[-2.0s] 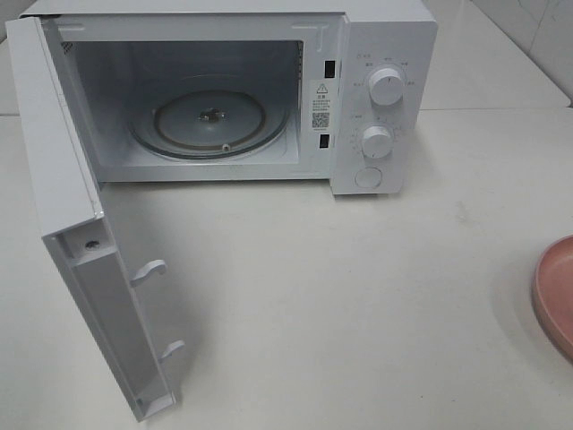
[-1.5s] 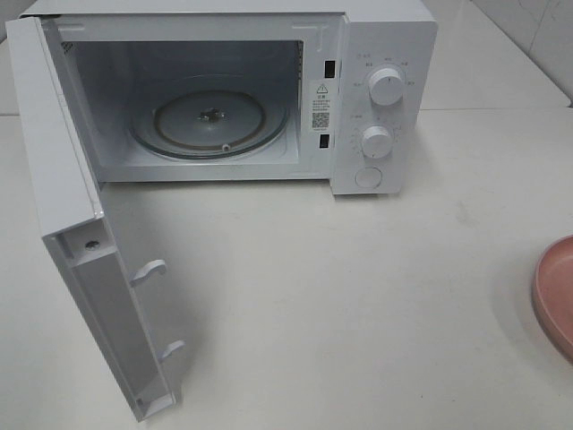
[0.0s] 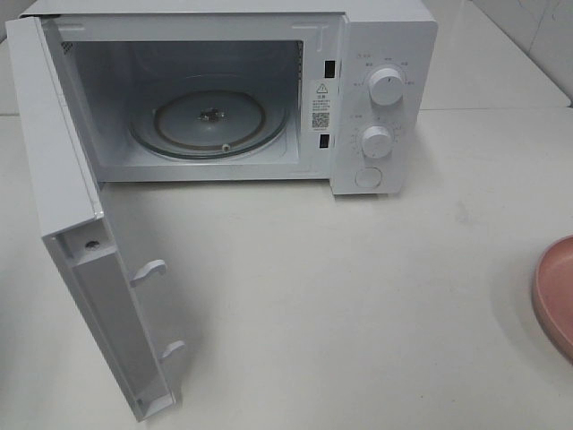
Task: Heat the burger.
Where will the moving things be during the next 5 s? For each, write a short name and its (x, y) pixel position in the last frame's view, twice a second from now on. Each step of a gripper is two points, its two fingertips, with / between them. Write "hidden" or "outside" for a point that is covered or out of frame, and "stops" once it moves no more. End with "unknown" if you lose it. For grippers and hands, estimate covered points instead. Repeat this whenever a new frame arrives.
white microwave door: (81, 204) (81, 204) (81, 204) (90, 198) (135, 168) (181, 137) (190, 115) (191, 109) stops
left gripper: outside outside outside (42, 187)/(33, 143) (112, 158)/(96, 121) (183, 129)/(158, 98) (260, 107)/(228, 82) (328, 104)/(292, 83) (339, 121)/(312, 104) (321, 189)/(343, 178) (228, 186)/(198, 178)

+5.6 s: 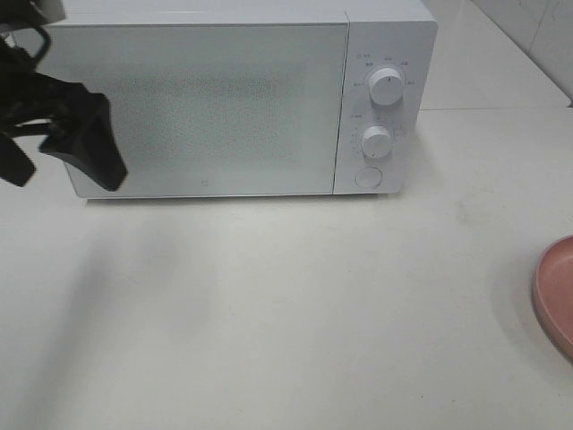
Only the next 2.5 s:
left gripper: (116, 182)/(24, 177) (18, 178)/(0, 175) outside outside outside outside

